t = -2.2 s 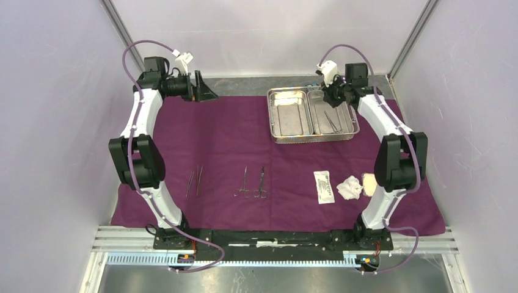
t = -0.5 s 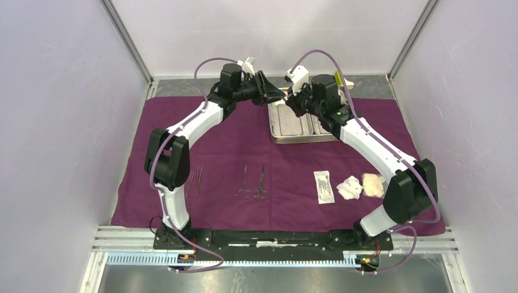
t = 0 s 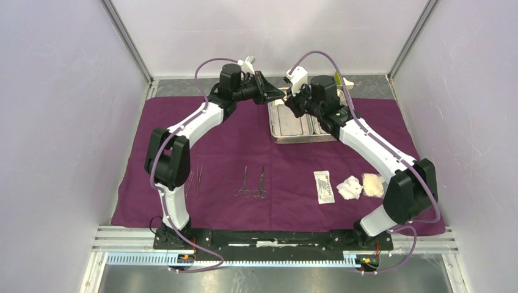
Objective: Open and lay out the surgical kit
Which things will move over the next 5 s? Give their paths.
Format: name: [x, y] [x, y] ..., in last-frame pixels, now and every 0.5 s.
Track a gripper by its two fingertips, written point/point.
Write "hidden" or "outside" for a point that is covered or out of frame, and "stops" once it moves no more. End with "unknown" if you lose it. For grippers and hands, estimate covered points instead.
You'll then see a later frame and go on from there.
slim metal tweezers: [285, 98] [282, 101] [274, 110] [271, 122] [271, 125] [271, 120] [274, 117] [279, 116] stops
robot's left gripper: [285, 95]/[285, 95] [283, 99]/[283, 99] [274, 108]/[274, 108] [272, 119]/[272, 119] [273, 122]/[273, 122] [268, 104]/[273, 115] [259, 105]/[268, 107] [271, 108]/[280, 109] [280, 109]/[283, 109] stops
robot's right gripper: [285, 102]/[285, 102] [279, 114]/[288, 104] [273, 134]/[281, 115] [268, 138]/[271, 123] [267, 135]/[267, 131] [270, 126]/[270, 126] [279, 117]/[279, 117] stops

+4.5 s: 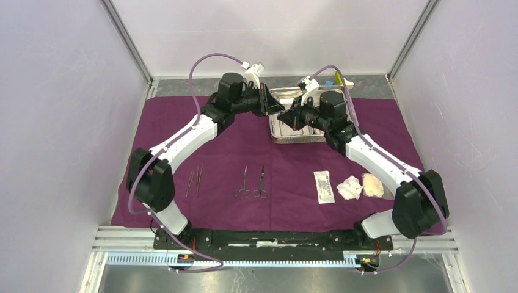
slim metal tweezers: [282, 116] [282, 116] [284, 117] [279, 119] [264, 127] [249, 134] [219, 151] [181, 179] stops
robot's left gripper: [283, 108]/[285, 108] [282, 109]/[285, 109] [283, 109]/[286, 109] [284, 110]/[286, 110] [285, 110]/[286, 110] [264, 119]/[265, 119] [213, 146]/[213, 146] [182, 178]/[182, 179] [179, 183]/[179, 183] [180, 177]/[180, 177] [180, 177]/[180, 177]
robot's right gripper: [279, 116]/[279, 116] [279, 116]/[279, 116] [281, 115]/[281, 115] [281, 116]/[281, 116] [279, 116]/[282, 115] [291, 118]/[301, 111] [303, 131]/[314, 123] stops

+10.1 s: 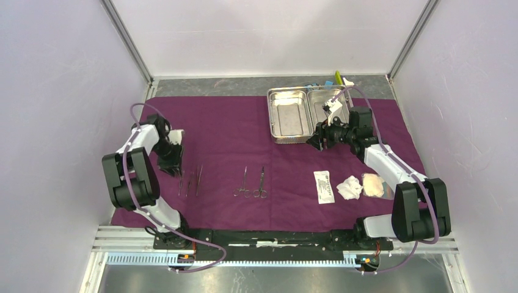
robot's left gripper: [175, 175]/[181, 175] [167, 143]/[182, 143] [174, 106]/[194, 107] [175, 102]/[194, 104] [188, 107]/[204, 109] [196, 109]/[210, 111] [198, 110]/[212, 111] [198, 110]/[212, 111] [199, 110]/[213, 111] [208, 110]/[222, 112] [226, 105]/[239, 107]
robot's right gripper: [306, 141]/[315, 134] [307, 140]/[317, 131] [312, 119]/[327, 107] [315, 108]/[330, 97] [324, 113]/[338, 104] [325, 123]/[338, 115] [328, 120]/[335, 116] [331, 118]/[332, 118] [330, 113]/[330, 113] [328, 106]/[329, 106] [326, 99]/[326, 99]

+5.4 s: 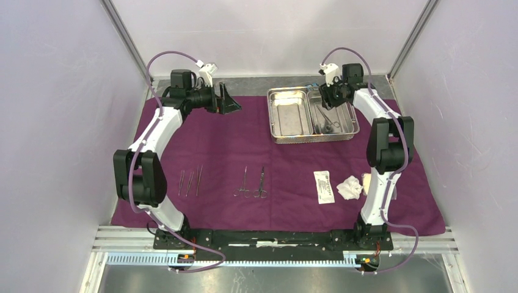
robot's left gripper: [229, 105]/[241, 107] [229, 105]/[241, 107] [230, 107]/[242, 109] [231, 108]/[242, 109] [231, 109]/[243, 110] [231, 109]/[243, 110] [238, 106]/[250, 107] [244, 107]/[255, 107] stops
robot's right gripper: [323, 105]/[332, 100] [320, 114]/[327, 109] [320, 113]/[324, 110] [319, 111]/[320, 111] [319, 109]/[319, 109] [321, 107]/[321, 107] [320, 107]/[320, 107] [318, 100]/[325, 96] stops

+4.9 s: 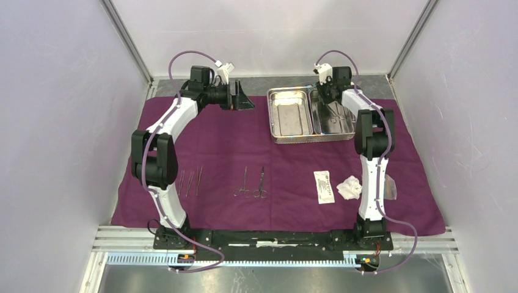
ring-handled metal forceps: [335, 113] [334, 114] [333, 119] [333, 114] [327, 109] [320, 108] [319, 111] [318, 111] [317, 111] [317, 113] [301, 104]
robot's left gripper: [244, 107]/[255, 107] [244, 107]/[255, 107] [244, 107]/[255, 107] [260, 105]/[270, 107] [289, 94]/[296, 100] [302, 87]/[308, 99] [320, 94]/[324, 105] [323, 100]/[325, 105] [324, 101]/[325, 103] [325, 102]/[325, 102] [309, 94]/[310, 95]
robot's right gripper: [322, 99]/[324, 98] [324, 98]/[324, 98] [326, 96]/[326, 96] [324, 89]/[324, 89] [320, 86]/[320, 86] [317, 87]/[317, 87] [317, 87]/[317, 87] [317, 89]/[317, 89] [317, 89]/[317, 89] [317, 88]/[319, 86] [316, 88]/[330, 75]

